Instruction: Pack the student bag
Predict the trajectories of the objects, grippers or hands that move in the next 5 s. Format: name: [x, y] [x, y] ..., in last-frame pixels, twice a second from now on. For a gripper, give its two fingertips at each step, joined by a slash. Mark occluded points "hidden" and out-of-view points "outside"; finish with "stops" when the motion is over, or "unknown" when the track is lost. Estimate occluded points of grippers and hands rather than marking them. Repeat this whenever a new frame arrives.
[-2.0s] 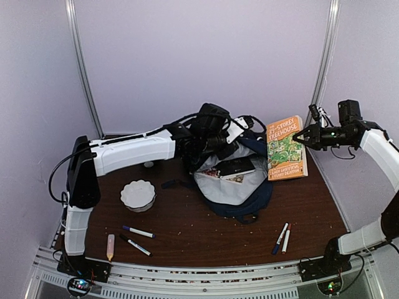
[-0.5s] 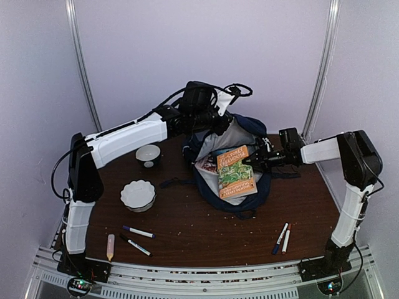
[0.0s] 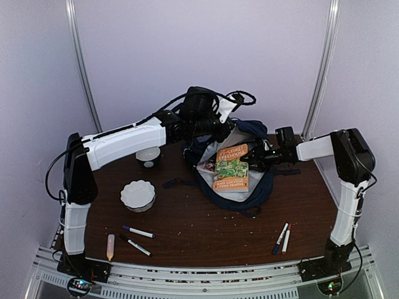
orange paperback book: [231, 169] [231, 171] [230, 170] [229, 170] [227, 167] [224, 164] [222, 161] [222, 160] [225, 161] hidden [217, 162]
left gripper: [223, 138]/[224, 136] [221, 138]/[223, 136] [220, 138]/[222, 136] [218, 137]/[220, 135] [218, 139]/[219, 137] [218, 142]/[219, 141] [218, 146]/[219, 144] [218, 150]/[220, 148] [216, 162]/[218, 160] [208, 182]/[210, 179] [204, 165]/[206, 163]
right gripper: [240, 158]/[241, 160] [251, 163]/[259, 169] [243, 176]/[251, 180] [235, 188]/[244, 191] [233, 189]/[243, 192] [235, 184]/[245, 188] [236, 178]/[248, 184] [255, 185]/[267, 189] [275, 188]/[285, 190] [276, 172]/[282, 174] [276, 166]/[280, 168]

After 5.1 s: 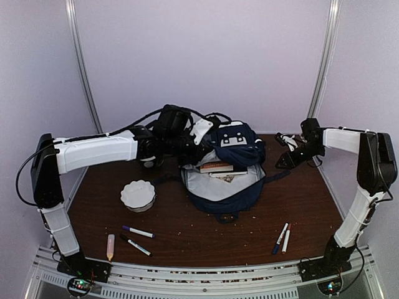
navy blue backpack: [224, 168] [226, 168] [230, 167] stops
left gripper: [203, 156]/[206, 154] [215, 152]/[218, 150] [233, 165]/[236, 162] [195, 158]/[200, 152] [192, 176]/[197, 171] [184, 181]/[189, 176] [186, 187]/[191, 183] [188, 183]/[191, 180] [189, 183]/[192, 180] [187, 184]/[190, 182] [189, 186]/[190, 184]
right gripper: [276, 166]/[279, 168] [277, 161]/[280, 164] [268, 143]/[272, 146] [244, 152]/[248, 154] [236, 172]/[242, 173] [239, 183]/[243, 184] [239, 184]/[241, 184] [239, 184]/[241, 184] [239, 184]/[241, 184] [235, 180]/[238, 180] [212, 152]/[217, 155]

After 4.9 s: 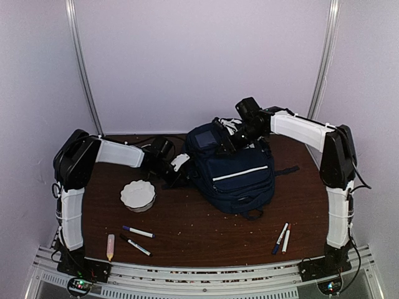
navy blue backpack: [231, 166] [230, 167] [230, 167] [231, 166] [234, 164] [240, 160] stops
left gripper: [189, 186]/[191, 184] [187, 187]/[188, 185] [200, 194]/[202, 193] [215, 200]/[217, 198] [233, 199]/[235, 197] [253, 194]/[255, 192] [239, 189]/[243, 185] [237, 192]/[242, 188] [242, 197]/[246, 194] [249, 192]/[251, 190] [252, 187]/[254, 185]
right gripper: [215, 151]/[220, 154] [189, 156]/[193, 160] [191, 155]/[195, 158] [197, 152]/[200, 155] [214, 143]/[217, 146] [265, 127]/[270, 132] [282, 169]/[287, 172] [270, 191]/[276, 194] [266, 196]/[271, 199] [266, 193]/[270, 195] [266, 188]/[269, 190]

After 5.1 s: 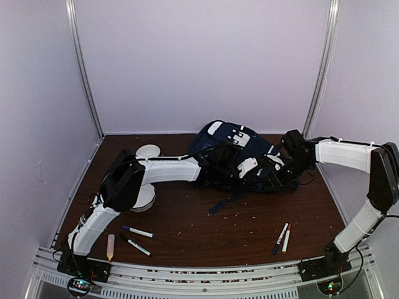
navy blue backpack: [241, 157] [240, 157] [240, 157] [239, 158] [238, 158] [238, 158] [238, 158] [237, 158] [234, 161] [229, 164] [226, 166]
left gripper: [252, 186]/[254, 184] [252, 186]/[254, 184] [253, 186]/[255, 184] [252, 189]/[254, 187] [249, 187]/[251, 185] [248, 185]/[250, 184] [248, 185]/[249, 183] [249, 187]/[250, 185] [236, 191]/[238, 189] [219, 198]/[221, 196] [210, 195]/[213, 192]
right gripper: [266, 188]/[269, 189] [268, 184]/[271, 187] [271, 182]/[275, 185] [279, 182]/[284, 185] [281, 179]/[286, 182] [266, 179]/[271, 183] [261, 181]/[266, 184] [269, 181]/[273, 183] [278, 182]/[281, 184] [279, 187]/[281, 188] [274, 185]/[276, 187]

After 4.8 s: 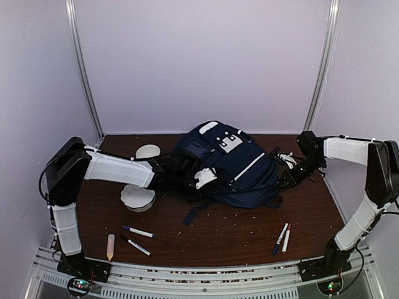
navy blue backpack: [227, 165] [224, 167] [220, 168] [220, 168] [219, 169] [221, 169] [229, 169] [229, 169] [228, 166] stops
left gripper: [204, 197]/[206, 194] [221, 192]/[226, 188] [235, 192]/[240, 188] [242, 191]/[245, 188] [237, 193]/[238, 191] [225, 197]/[226, 195] [213, 201]/[215, 199] [211, 201]/[213, 199] [212, 199]/[214, 197] [214, 198]/[216, 196] [231, 193]/[235, 190]
right gripper: [277, 186]/[279, 188] [268, 185]/[270, 187] [255, 185]/[258, 186] [255, 184]/[258, 186] [262, 183]/[264, 184] [271, 177]/[273, 179] [278, 183]/[280, 185] [275, 181]/[278, 183] [275, 167]/[278, 168] [280, 155]/[283, 157] [293, 137]/[296, 140]

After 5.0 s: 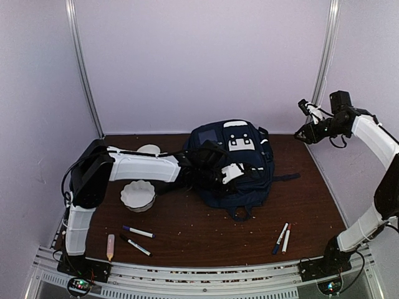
white marker with blue cap: [280, 239] [280, 239] [280, 239] [280, 239] [280, 239] [280, 239] [280, 238] [275, 234] [272, 230] [268, 221] [281, 200]
left gripper: [233, 193]/[237, 189] [210, 175]/[216, 170] [198, 165]/[205, 158] [196, 161]/[203, 154] [196, 161]/[203, 154] [196, 161]/[204, 154] [198, 160]/[205, 153] [198, 160]/[205, 153] [198, 160]/[205, 153] [200, 159]/[207, 153] [215, 178]/[222, 173]
right gripper: [294, 135]/[297, 138] [289, 130]/[300, 135] [284, 133]/[300, 137] [280, 152]/[297, 152] [279, 212]/[297, 206] [280, 231]/[297, 225] [275, 243]/[290, 239] [272, 237]/[278, 235] [269, 233]/[274, 232] [267, 223]/[272, 222] [279, 201]/[282, 199]

